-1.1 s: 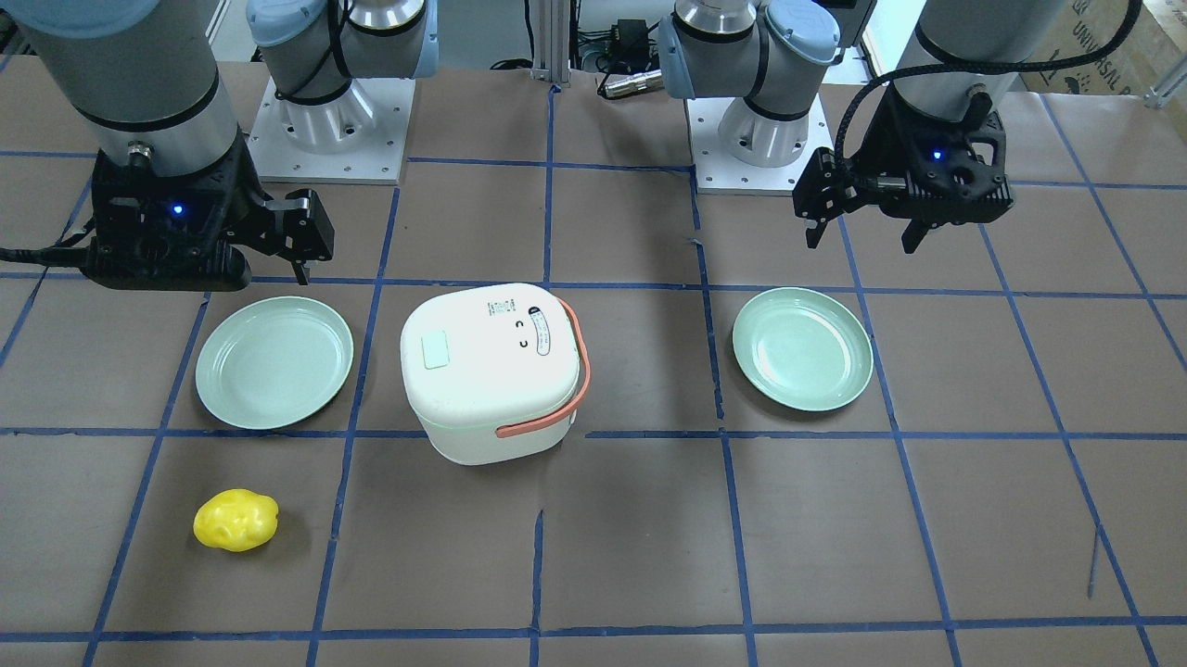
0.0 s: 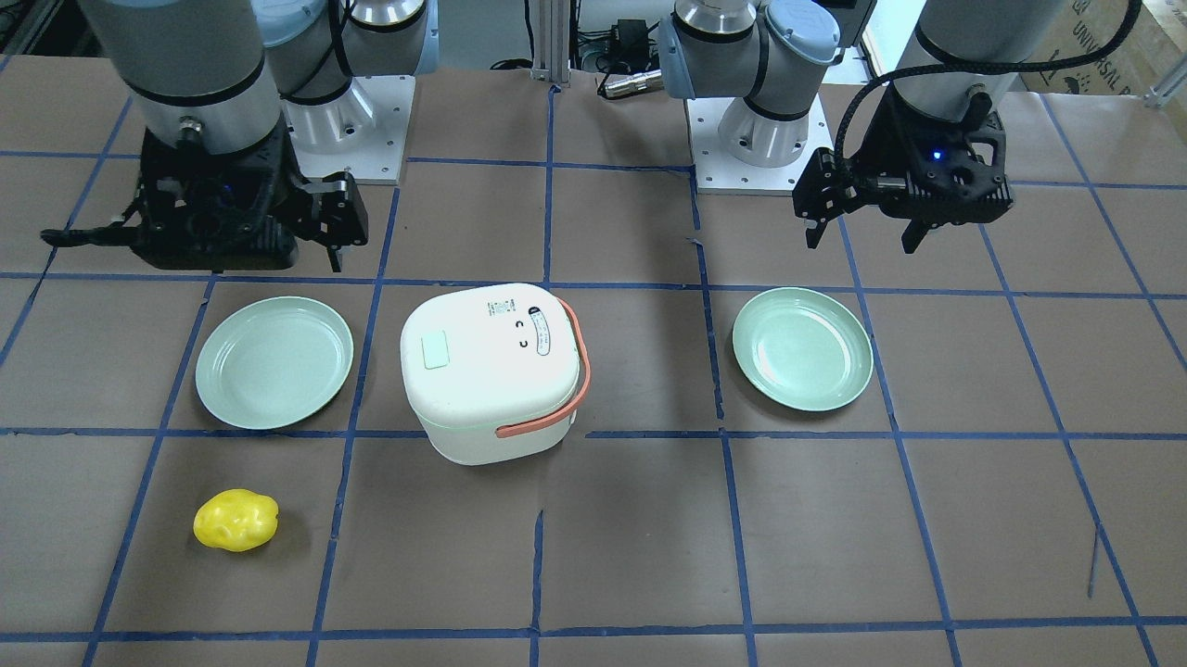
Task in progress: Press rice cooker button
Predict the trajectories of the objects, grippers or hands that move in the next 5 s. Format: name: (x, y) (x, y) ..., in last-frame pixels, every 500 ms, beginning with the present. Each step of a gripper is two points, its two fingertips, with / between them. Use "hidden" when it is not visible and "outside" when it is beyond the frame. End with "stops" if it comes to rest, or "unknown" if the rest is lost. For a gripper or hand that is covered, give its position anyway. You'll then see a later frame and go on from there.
robot's right gripper: (334, 265)/(226, 264) (409, 284)/(320, 284) (431, 324)/(401, 325) (420, 334)/(420, 334) (421, 342)/(421, 342) (424, 346)/(424, 346) (426, 355)/(426, 355) (426, 359)/(426, 359) (417, 310)/(388, 311) (340, 271)/(237, 270) (318, 273)/(210, 270)

